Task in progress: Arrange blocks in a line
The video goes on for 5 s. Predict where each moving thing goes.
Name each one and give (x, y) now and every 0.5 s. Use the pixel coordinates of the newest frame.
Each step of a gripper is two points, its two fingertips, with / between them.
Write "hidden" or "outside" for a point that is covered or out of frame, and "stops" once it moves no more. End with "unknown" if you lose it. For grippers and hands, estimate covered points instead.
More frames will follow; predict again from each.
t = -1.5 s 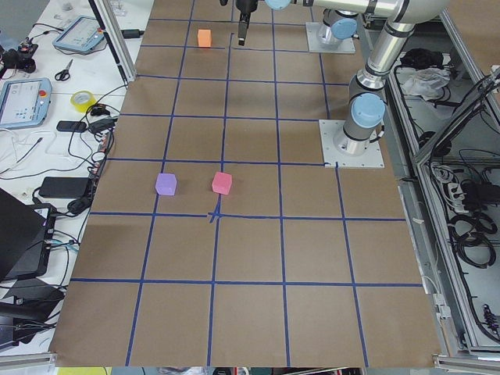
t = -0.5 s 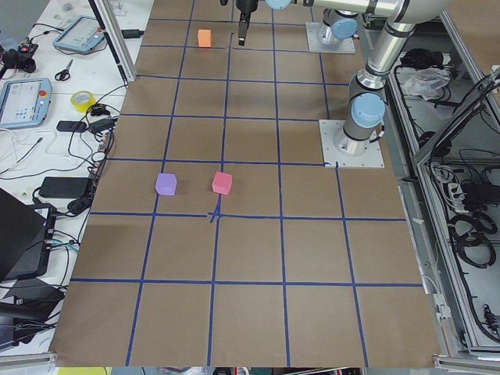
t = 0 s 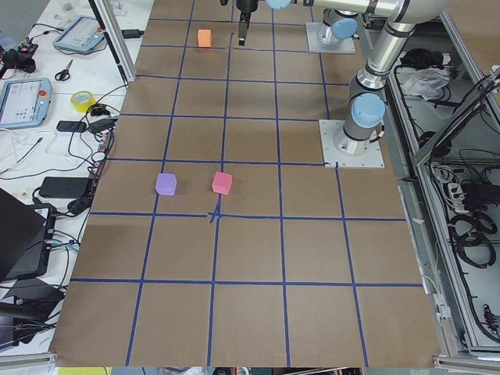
robot's left gripper: (241, 46)/(244, 32) (241, 46)/(244, 32) (239, 45)/(242, 31) (238, 45)/(241, 30) (238, 45)/(241, 30) (237, 44)/(240, 29) (231, 44)/(234, 30) (230, 49)/(234, 35) stops
robot's right gripper: outside outside outside outside (230, 5)/outside (212, 15)/(213, 4) (200, 29)/(202, 19) (197, 39)/(199, 28) (196, 41)/(198, 31) (195, 44)/(197, 35) (193, 44)/(195, 38)

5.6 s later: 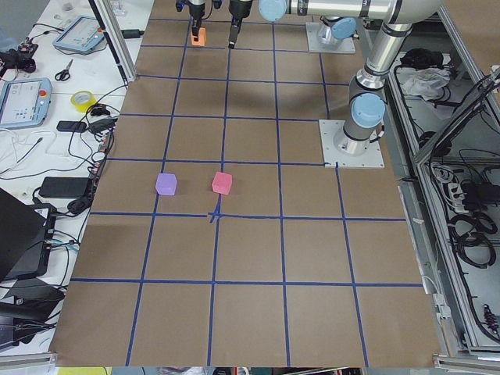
orange block: (198, 37) (200, 57) (201, 76) (202, 81) (202, 81) (202, 81) (202, 81) (202, 81) (202, 81) (202, 81) (198, 90)
robot's left gripper: (231, 49)/(234, 35) (231, 49)/(234, 35) (231, 49)/(234, 35) (231, 49)/(234, 35) (231, 49)/(234, 35) (231, 51)/(231, 36) (219, 54)/(219, 39) (210, 71)/(212, 57) (206, 80)/(208, 66) (205, 87)/(206, 74) (201, 88)/(202, 80)
robot's right gripper: (190, 42)/(191, 36) (192, 63)/(194, 57) (192, 82)/(195, 76) (194, 86)/(197, 78) (192, 74)/(196, 63) (194, 32)/(197, 22) (222, 5)/outside outside outside outside outside

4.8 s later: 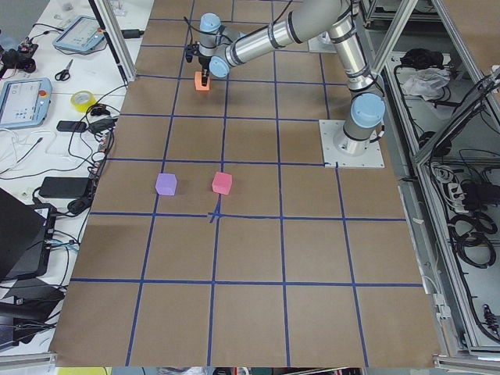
orange block: (202, 81) (192, 103) (182, 125) (176, 145) (182, 160) (187, 174) (191, 185) stops
robot's left gripper: (204, 87)/(205, 78) (189, 95)/(189, 87) (176, 122)/(177, 113) (179, 157)/(181, 146) (190, 184)/(193, 173) (193, 189)/(195, 178) (193, 193)/(195, 182) (193, 189)/(194, 178) (191, 188)/(193, 171) (189, 191)/(193, 172) (191, 194)/(194, 175)

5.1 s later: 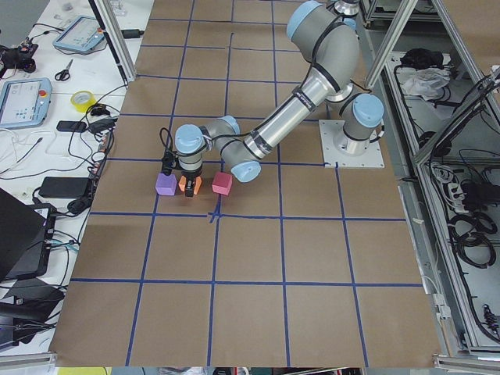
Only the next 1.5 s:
robot's left gripper: (191, 194)/(194, 175) (191, 186)/(195, 167) (211, 139)/(214, 119) (224, 80)/(227, 62)

